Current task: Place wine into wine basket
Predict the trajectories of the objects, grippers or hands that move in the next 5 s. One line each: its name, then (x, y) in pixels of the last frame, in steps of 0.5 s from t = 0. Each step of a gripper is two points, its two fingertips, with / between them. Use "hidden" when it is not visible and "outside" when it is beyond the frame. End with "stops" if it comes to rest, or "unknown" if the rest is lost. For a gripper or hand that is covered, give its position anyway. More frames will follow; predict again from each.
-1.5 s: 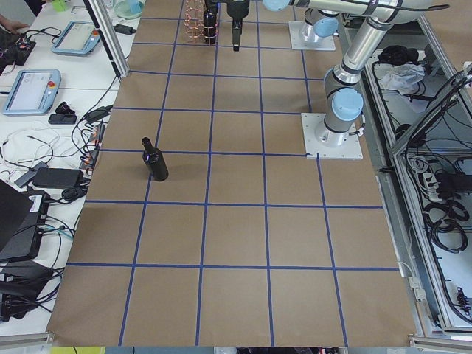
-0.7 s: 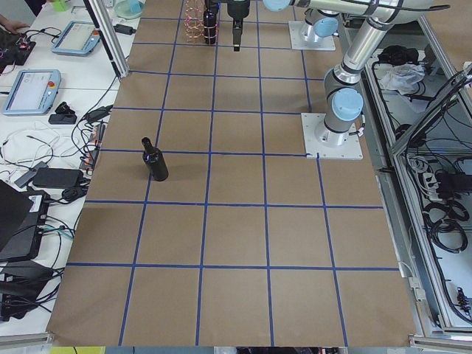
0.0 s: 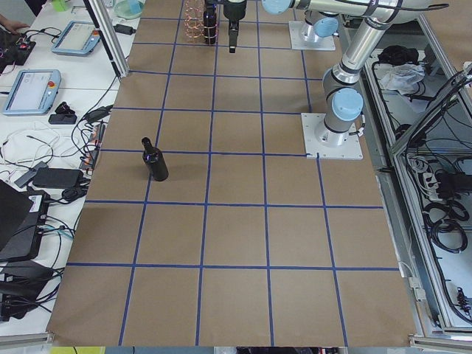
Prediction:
robot's left gripper: (232, 53)/(232, 38) (221, 70)/(220, 53) (200, 102)/(200, 83) (171, 126)/(173, 106) (156, 145)/(159, 125) (151, 157)/(153, 136) (148, 157)/(150, 137) (145, 155)/(148, 135) (141, 154)/(146, 136) (142, 156)/(147, 140) (146, 152)/(147, 145)

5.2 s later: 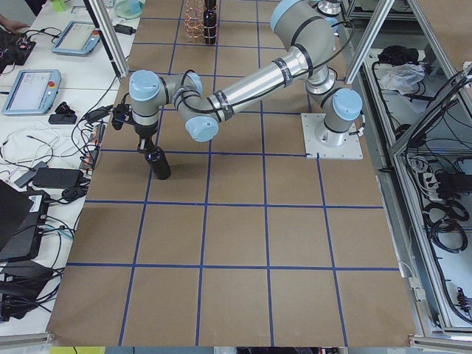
dark wine bottle: (157, 160) (162, 141) (170, 122) (181, 102) (191, 83) (199, 78) (206, 76) (212, 75) (214, 76) stops
robot's left gripper: (146, 151)/(148, 144) (149, 135)/(151, 129) (160, 108)/(160, 101) (172, 86)/(171, 81) (184, 71)/(183, 66) (197, 61)/(197, 56) (203, 61)/(204, 57) (206, 62)/(207, 57) (208, 63)/(208, 58) (209, 62)/(210, 58) (210, 63)/(211, 54)

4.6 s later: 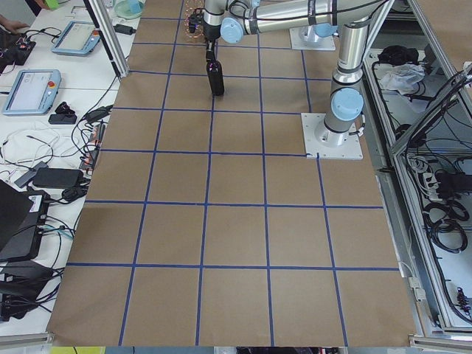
robot's left gripper: (209, 63)/(210, 58) (211, 63)/(212, 52) (215, 48)/(216, 36) (213, 43)/(212, 28) (212, 58)/(211, 42) (221, 59)/(219, 43) (224, 59)/(223, 43) stops
robot's right gripper: outside outside outside outside outside outside (212, 25)/(219, 15) (206, 40)/(214, 31) (211, 57)/(218, 46) (213, 61)/(219, 52) (215, 60)/(217, 56)

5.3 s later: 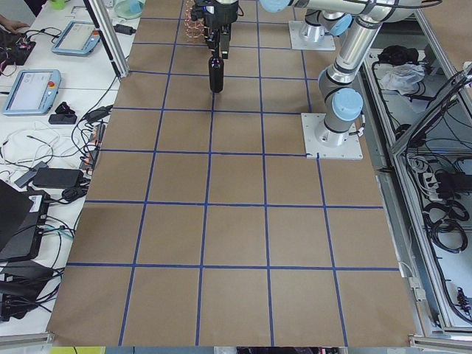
dark wine bottle: (216, 72) (227, 33) (235, 7) hidden hidden hidden (210, 15) stops
robot's right gripper: (215, 52)/(217, 48) (230, 10)/(231, 6) outside outside outside outside outside outside outside outside outside

